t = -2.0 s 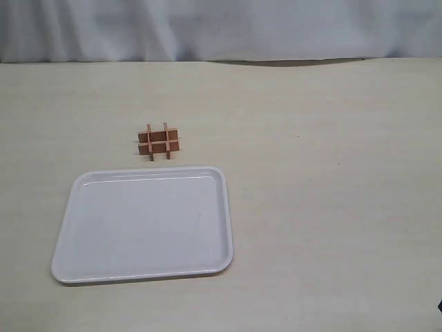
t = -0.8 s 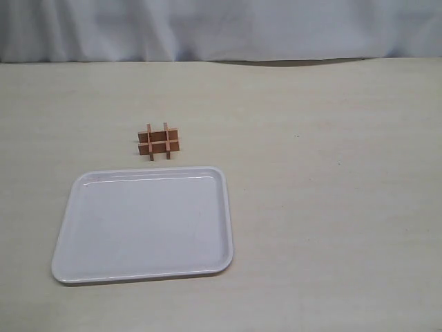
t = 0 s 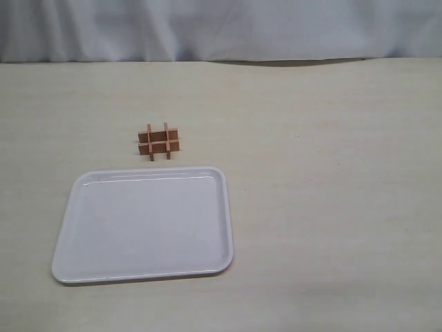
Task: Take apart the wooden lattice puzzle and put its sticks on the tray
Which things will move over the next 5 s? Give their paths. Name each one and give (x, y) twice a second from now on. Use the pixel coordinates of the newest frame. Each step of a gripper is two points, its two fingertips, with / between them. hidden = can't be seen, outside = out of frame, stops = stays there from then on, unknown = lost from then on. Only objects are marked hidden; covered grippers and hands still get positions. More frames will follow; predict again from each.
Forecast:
notched wooden stick: (167, 141) (167, 141) hidden hidden (167, 141) hidden hidden (153, 98) (67, 239) (97, 234) (97, 235)
notched wooden stick: (158, 136) (158, 136) (158, 136) (158, 136) hidden hidden (158, 136) (149, 136) (149, 136) (149, 136) hidden
robot's right gripper: outside (235, 126)/(238, 125) (227, 156)/(229, 154) (163, 156)/(189, 146) (154, 151)/(171, 145) (160, 158)/(175, 153) (161, 157)/(171, 154) (159, 116)/(163, 115) (79, 251)/(82, 247) (96, 246)/(107, 236) (83, 187)/(123, 151)

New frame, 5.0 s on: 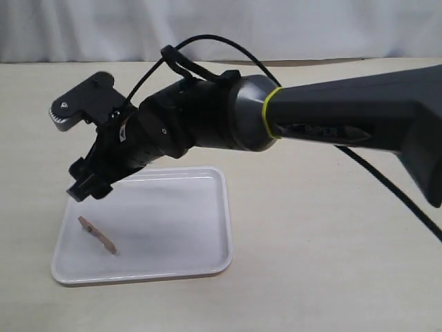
notched wooden stick: (97, 235) (97, 235) (97, 235) (97, 235) (97, 235) (97, 235) (96, 238) (92, 248) stops
notched wooden stick: hidden hidden hidden hidden hidden (102, 142) (110, 231) (115, 240) stops
robot's right gripper: (83, 187)/(123, 151) (137, 164)/(174, 141) (134, 164)/(164, 148) (147, 158)/(158, 152) (150, 154)/(154, 153) (109, 161)/(113, 158) (114, 242)/(130, 224) (113, 161)/(162, 136) (133, 156)/(181, 131) (130, 155)/(177, 133) (133, 149)/(169, 133)

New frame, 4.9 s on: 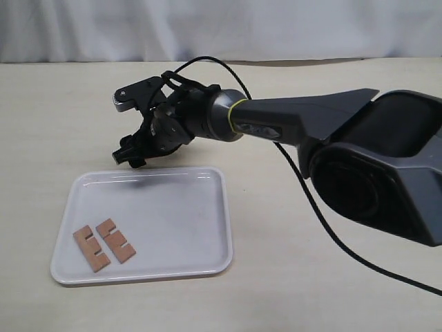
robot's right gripper: (134, 155)/(170, 138) (100, 111)/(141, 86) (118, 177)/(153, 144) (132, 197)/(169, 169) (94, 192)/(143, 161) (99, 137)/(149, 112) (122, 140)/(171, 120) (120, 142)/(167, 123) (122, 141)/(160, 129) (65, 139)/(110, 113) (125, 165)/(168, 139)

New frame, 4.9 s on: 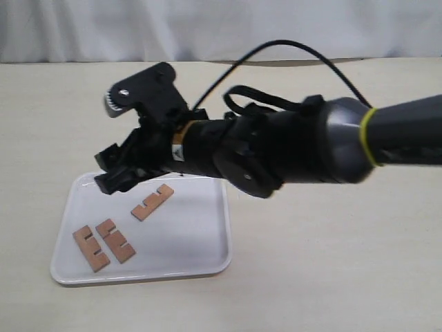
robot's right gripper: (99, 160)/(145, 133) (170, 188)/(207, 162) (168, 202)/(213, 167) (166, 183)/(214, 149) (227, 137)/(230, 136) (410, 82)/(415, 82) outside outside outside outside outside

